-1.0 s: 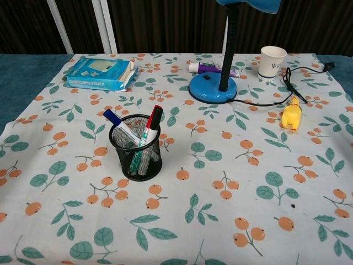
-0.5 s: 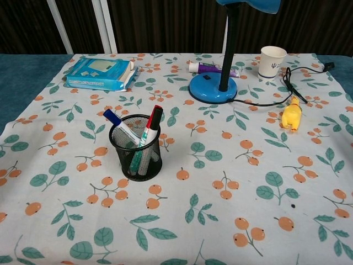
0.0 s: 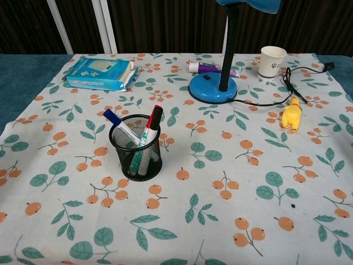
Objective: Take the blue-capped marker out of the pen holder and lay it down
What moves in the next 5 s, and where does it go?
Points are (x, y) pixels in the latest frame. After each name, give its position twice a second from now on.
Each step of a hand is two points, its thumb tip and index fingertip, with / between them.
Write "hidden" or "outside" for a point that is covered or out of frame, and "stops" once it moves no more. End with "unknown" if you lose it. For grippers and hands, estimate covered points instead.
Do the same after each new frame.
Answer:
blue-capped marker: (130, 135) (130, 135) (130, 135) (130, 135) (130, 135) (129, 135) (119, 116) (67, 45) (74, 71) (95, 91) (115, 116)
left robot hand: outside outside (57, 112)/(80, 80) (85, 115)/(102, 96) (106, 125)/(119, 112) (108, 123)/(117, 117) (98, 101)/(106, 94) (35, 29)/(42, 16) (52, 58)/(60, 50) (79, 83)/(86, 77) (86, 97)/(100, 71)

